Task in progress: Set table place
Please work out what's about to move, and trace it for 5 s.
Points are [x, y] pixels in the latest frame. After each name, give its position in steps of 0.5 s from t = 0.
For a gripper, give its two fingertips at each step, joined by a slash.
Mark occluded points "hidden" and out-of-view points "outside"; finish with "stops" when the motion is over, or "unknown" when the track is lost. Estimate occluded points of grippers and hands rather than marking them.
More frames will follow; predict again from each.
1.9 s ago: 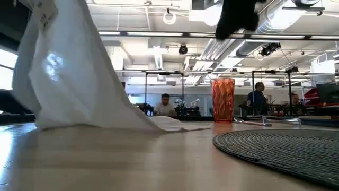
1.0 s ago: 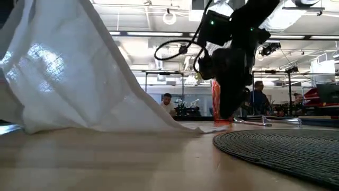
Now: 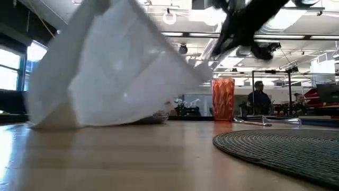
white cloth napkin: [109, 72] [179, 50] [176, 56] [173, 61] [166, 92] [160, 120] [162, 139] [161, 139] [159, 139] [156, 146] [156, 146]
left gripper: outside outside outside outside [2, 18]/[7, 15] outside outside outside [0, 106]/[8, 102] outside outside
right gripper: [210, 57]/[215, 57] outside outside outside [321, 28]/[338, 41] outside outside outside [261, 54]/[266, 53] [266, 57]/[272, 58] [234, 73]/[246, 83]

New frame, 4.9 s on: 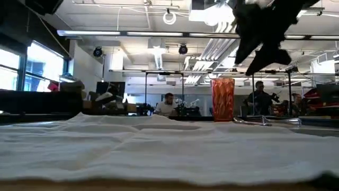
white cloth napkin: [156, 146] [156, 146] [157, 146] [159, 144] [162, 142] [162, 142] [161, 139] [158, 130] [157, 114] [167, 118] [175, 143]
left gripper: outside outside outside [83, 54]/[90, 48] [79, 103]/[85, 100] [83, 111]/[87, 109] [88, 109]/[91, 107] [88, 73]/[91, 72] [49, 42]/[65, 44] outside outside
right gripper: [236, 64]/[247, 75] [225, 110]/[239, 114] [229, 117]/[237, 119] [235, 118]/[241, 117] [243, 110]/[251, 109] [241, 108]/[251, 109] [239, 103]/[246, 101] [240, 86]/[244, 84] [283, 82]/[282, 79] [335, 95]/[332, 91] [336, 111]/[333, 107]

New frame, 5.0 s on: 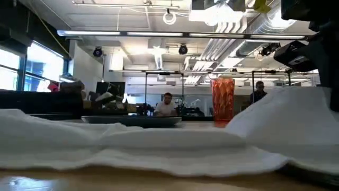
white cloth napkin: [175, 143] [185, 142] [168, 148] [164, 150] [163, 149] [162, 149] [145, 142] [142, 144] [136, 141] [128, 137] [120, 123]
left gripper: outside outside outside [0, 109]/[26, 103] [7, 112]/[27, 108] [19, 118]/[27, 116] [32, 79]/[37, 78] [34, 75]/[39, 73] [22, 61]/[27, 59] [6, 43]/[11, 40] [0, 39]/[6, 36]
right gripper: [336, 111]/[333, 107] outside [338, 101]/[338, 98] [270, 91]/[273, 88] [242, 92]/[248, 91] [252, 103]/[263, 104] [266, 123]/[272, 122] [269, 129]/[273, 128] [270, 130]/[274, 129] [271, 130]/[275, 130] [267, 124]/[272, 123]

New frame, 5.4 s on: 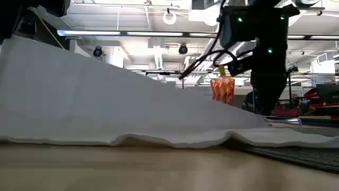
white cloth napkin: [114, 108] [112, 109] [113, 105] [107, 110] [90, 114] [77, 116] [97, 143] [98, 145] [104, 146] [111, 147] [108, 147]
left gripper: [0, 44]/[6, 39] [0, 35]/[1, 32] [7, 26]/[12, 27] [31, 53]/[36, 52] [37, 51]/[44, 49] [15, 36]/[24, 33] outside outside outside outside outside
right gripper: [262, 116]/[268, 115] [252, 121]/[256, 118] [226, 95]/[229, 92] [188, 85]/[191, 83] [166, 54]/[171, 59] [153, 26]/[158, 27] outside [0, 74]/[14, 86] [13, 69]/[33, 81] [26, 64]/[53, 76] [32, 79]/[58, 90]

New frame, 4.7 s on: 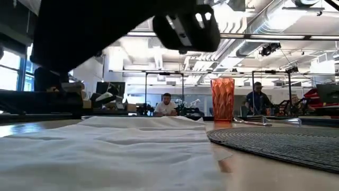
white cloth napkin: [114, 147] [103, 147] [92, 146] [79, 125] [66, 98] [79, 101] [114, 121] [112, 126] [110, 132] [109, 137] [109, 137]
left gripper: outside outside outside outside outside [4, 22]/[12, 20] [84, 69]/[88, 66] [81, 78]/[89, 75] [78, 88]/[90, 84] [76, 97]/[90, 93] [57, 130]/[64, 128]
right gripper: [33, 62]/[63, 73] [31, 94]/[54, 104] [29, 126]/[45, 134] outside outside [139, 33]/[144, 29] [173, 74]/[177, 71] [175, 52]/[185, 54] [176, 30]/[193, 38] [178, 7]/[201, 21] [195, 20]/[213, 32]

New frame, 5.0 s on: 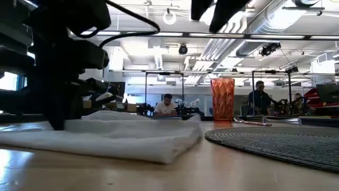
white cloth napkin: [109, 137] [82, 125] [74, 123] [73, 111] [70, 93] [56, 118] [58, 128] [51, 126] [43, 125] [43, 125] [13, 122]
left gripper: [57, 130]/[64, 128] [37, 85]/[42, 81] [25, 76]/[31, 73] [28, 64]/[34, 60] [38, 38]/[42, 34] outside outside outside [24, 116]/[37, 114] [48, 118]/[54, 116] [0, 109]/[3, 107]
right gripper: [195, 20]/[213, 32] [191, 56]/[200, 68] [178, 108]/[184, 114] [164, 106]/[168, 110] [147, 79]/[150, 82] [173, 105]/[176, 107] [190, 65]/[194, 69] [208, 38]/[212, 41] [227, 11]/[231, 13] [220, 11]/[224, 14] [231, 7]/[235, 10]

